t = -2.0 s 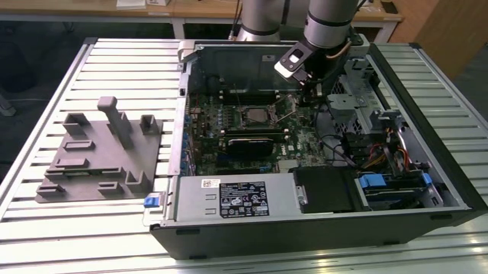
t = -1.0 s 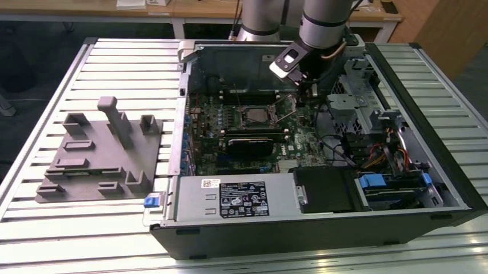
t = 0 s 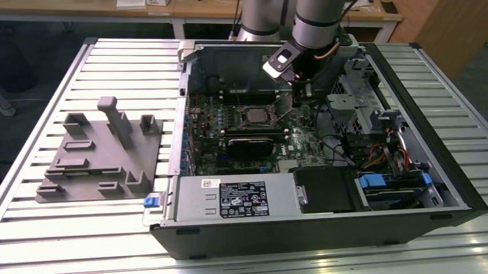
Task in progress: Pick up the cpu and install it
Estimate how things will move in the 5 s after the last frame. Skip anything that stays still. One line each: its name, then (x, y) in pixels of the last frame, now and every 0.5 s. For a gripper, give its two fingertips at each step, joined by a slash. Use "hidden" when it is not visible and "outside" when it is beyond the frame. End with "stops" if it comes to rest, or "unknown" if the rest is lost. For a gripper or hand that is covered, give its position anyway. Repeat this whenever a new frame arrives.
metal CPU socket load plate: (283, 107) (279, 106) (274, 105) (269, 107) (260, 114) stops
gripper: (294, 109)/(294, 109) (289, 109)/(289, 109) (283, 109)/(283, 109) (279, 109)/(279, 109) (276, 109)/(276, 109) (275, 110)/(275, 109) (274, 110)/(274, 110) stops

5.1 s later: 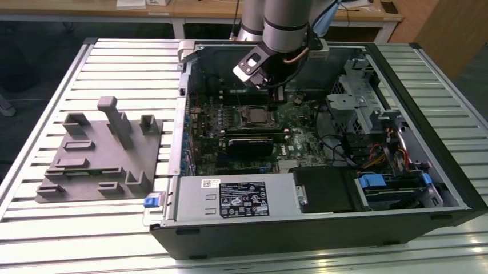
gripper: (271, 113)/(271, 113) (269, 114)/(269, 114) (265, 114)/(265, 114) (261, 115)/(261, 115) stops

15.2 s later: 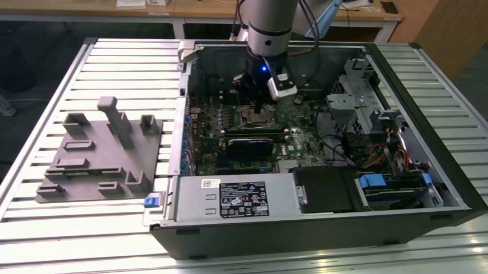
gripper: (257, 114)/(257, 114) (257, 114)/(256, 114) (256, 114)/(256, 114) (255, 114)/(255, 114) (255, 114)/(255, 114) (254, 113)/(254, 113) (252, 114)/(252, 114) (252, 114)/(251, 114) (250, 115)/(250, 115) stops

